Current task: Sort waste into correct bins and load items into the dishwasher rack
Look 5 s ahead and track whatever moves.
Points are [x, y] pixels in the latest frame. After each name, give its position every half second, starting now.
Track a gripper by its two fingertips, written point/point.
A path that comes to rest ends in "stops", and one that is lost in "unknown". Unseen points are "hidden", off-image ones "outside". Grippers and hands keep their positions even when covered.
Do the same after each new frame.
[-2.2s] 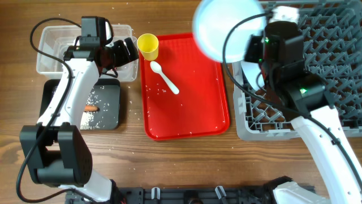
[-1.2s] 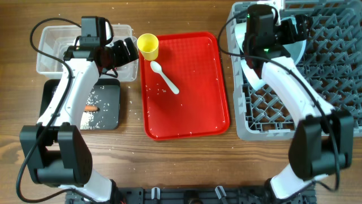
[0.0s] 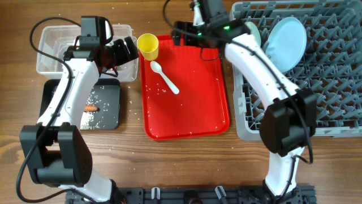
yellow cup: [148, 46] hidden [148, 46] [150, 47] [152, 48] [152, 54] [158, 60] [157, 58] hidden [155, 51] [156, 51]
white plastic spoon: [164, 77] [164, 77] [164, 77] [164, 77] [164, 77] [166, 80] [175, 86] stops
robot's left gripper: [113, 60]/[136, 50] [154, 46]/[178, 36] [156, 40]/[181, 40] [133, 30]/[158, 30] [142, 26]/[166, 33] [152, 38]/[174, 45] [155, 47]/[179, 48] [150, 56]/[166, 49] [154, 50]/[173, 46] [141, 37]/[160, 35] [142, 43]/[163, 43]
robot's right gripper: [172, 35]/[197, 37] [201, 36]/[224, 44] [203, 39]/[226, 47] [203, 39]/[226, 47] [203, 39]/[226, 47] [203, 40]/[226, 47] [203, 40]/[227, 46] [204, 43]/[227, 49] stops

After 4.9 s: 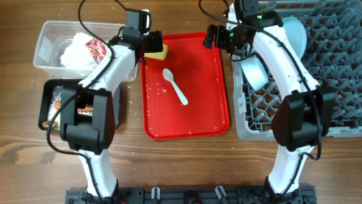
yellow cup: [155, 51] [161, 50] [165, 43] [162, 41] [164, 56] [160, 54] [154, 42] [153, 35] [155, 34] [178, 37] [220, 57]
robot's left gripper: [139, 40]/[160, 39] [153, 53]/[169, 53] [163, 46]/[170, 46] [171, 41]/[171, 41] [169, 50]/[169, 50] [143, 39]/[143, 39] [158, 40]/[158, 40] [158, 37]/[158, 37] [160, 34]/[160, 34] [156, 31]/[155, 32] [142, 29]/[145, 28]
robot's right gripper: [204, 43]/[228, 49] [205, 44]/[229, 49] [205, 44]/[229, 50] [205, 45]/[229, 50] [200, 43]/[223, 47] [188, 37]/[193, 30] [161, 39]/[164, 29] [161, 39]/[164, 30] [161, 39]/[162, 29] [178, 35]/[180, 29] [228, 57]/[245, 57]

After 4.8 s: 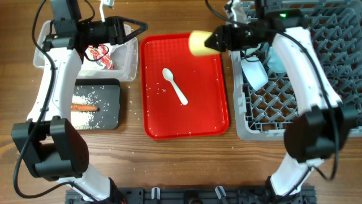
yellow cup: [204, 43] [251, 84] [257, 104] [257, 119] stops
white plastic spoon: [175, 86] [175, 86] [175, 86] [175, 86] [175, 86] [176, 87] [193, 83] [271, 76] [279, 101] [278, 104] [278, 104]
robot's left gripper: [145, 26]/[147, 26] [139, 37]/[143, 36] [140, 38]/[145, 37] [129, 45]/[143, 40] [109, 49]/[131, 44] stops
robot's right gripper: [207, 44]/[219, 44] [251, 83]/[273, 85] [259, 107]/[285, 114] [225, 63]/[254, 64] [173, 73]/[187, 66] [173, 84]/[180, 79] [178, 88]/[180, 87] [284, 66]/[285, 66] [291, 83]/[311, 101] [288, 99]/[322, 109] [293, 86]/[331, 90]

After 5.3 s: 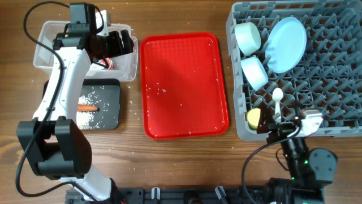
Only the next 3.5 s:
robot's left gripper: [108, 51]/[133, 44] [108, 51]/[133, 44] [108, 51]/[133, 44] [98, 32]/[128, 32] [91, 99]/[122, 101] [93, 107]/[123, 109] stops
robot's right gripper: [263, 103]/[294, 100] [254, 106]/[283, 102] stops

